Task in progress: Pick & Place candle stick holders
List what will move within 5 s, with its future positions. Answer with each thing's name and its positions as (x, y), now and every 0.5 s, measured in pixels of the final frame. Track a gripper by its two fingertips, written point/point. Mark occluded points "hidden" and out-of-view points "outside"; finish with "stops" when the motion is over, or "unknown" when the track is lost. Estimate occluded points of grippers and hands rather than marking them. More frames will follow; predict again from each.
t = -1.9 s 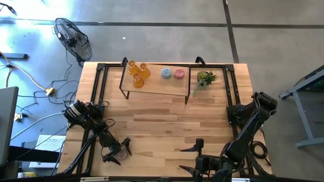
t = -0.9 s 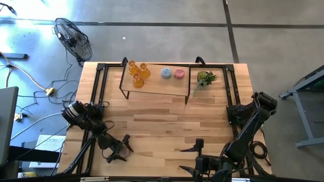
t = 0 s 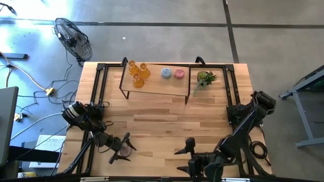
purple patterned candle holder: (125, 151) (127, 154) (129, 156) (138, 160) (146, 162) (153, 156) (153, 155) stops
robot's left gripper: (136, 151)/(131, 161) (140, 158)/(135, 168) (141, 158)/(136, 170) (151, 158)/(147, 170) (160, 157)/(157, 169) (164, 153)/(161, 166) (165, 152)/(162, 165) stops
robot's right gripper: (177, 168)/(174, 154) (174, 165)/(170, 152) (171, 160)/(168, 149) (166, 159)/(162, 149) (164, 164)/(161, 158) (160, 158)/(158, 152) (158, 159)/(156, 152) stops

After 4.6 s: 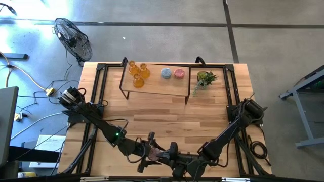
robot's right gripper: (158, 159)/(156, 155) (157, 157)/(156, 153) (157, 156)/(155, 152) (157, 158)/(155, 153) (157, 163)/(156, 157) (159, 158)/(158, 153) (160, 157)/(158, 154) (161, 160)/(161, 156) (167, 142)/(168, 139) (169, 138)/(170, 135) (168, 139)/(170, 135)

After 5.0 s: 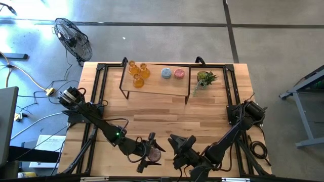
robot's right gripper: (168, 139)/(170, 135) (167, 141)/(169, 137) (166, 143)/(168, 138) (163, 147)/(162, 145) (161, 155)/(159, 153) (160, 156)/(157, 154) (159, 156)/(156, 154) (158, 156)/(156, 154) (156, 156)/(155, 155) (157, 154)/(155, 153) (158, 151)/(156, 150)

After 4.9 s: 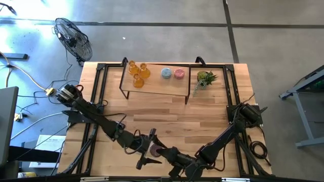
purple patterned candle holder: (155, 151) (160, 145) (162, 124) (165, 99) (168, 89) (168, 86) (168, 84) stops
robot's left gripper: (167, 150)/(162, 165) (159, 147)/(155, 163) (135, 141)/(138, 157) (135, 142)/(137, 157) (136, 142)/(137, 158) (136, 143)/(137, 159) (136, 145)/(137, 161) (136, 145)/(137, 160) (140, 138)/(141, 153) (143, 115)/(146, 128) (145, 108)/(147, 120)
robot's right gripper: (157, 152)/(156, 150) (160, 147)/(160, 145) (163, 127)/(163, 125) (166, 99)/(168, 94) (168, 91)/(169, 86) (167, 89)/(168, 84) (168, 88)/(169, 82) (164, 96)/(165, 90) (167, 122)/(166, 112) (190, 124)/(188, 113) (197, 122)/(195, 112)

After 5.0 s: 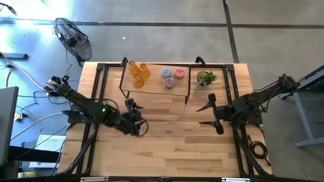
robot's left gripper: (145, 108)/(147, 120) (147, 108)/(147, 117) (142, 111)/(142, 111) (141, 115)/(141, 115) (140, 116)/(140, 116) (140, 116)/(140, 116) (140, 116)/(140, 116) (140, 116)/(140, 116) (140, 117)/(140, 117) (137, 116)/(137, 116) (136, 117)/(136, 117)
robot's right gripper: (197, 122)/(195, 112) (206, 126)/(203, 120) (204, 116)/(204, 115) (204, 122)/(204, 121) (201, 115)/(201, 114) (201, 114)/(200, 112) (202, 119)/(201, 117) stops

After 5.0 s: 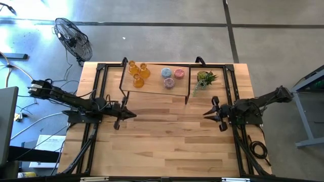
robot's left gripper: (136, 117)/(136, 117) (136, 116)/(136, 116) (131, 114)/(131, 114) (129, 113)/(129, 113) (129, 112)/(129, 112) (128, 113)/(128, 113) (125, 120)/(125, 120) stops
robot's right gripper: (203, 118)/(203, 116) (205, 109)/(205, 107) (205, 110)/(205, 108) (206, 108)/(205, 106) (205, 105)/(205, 104) stops

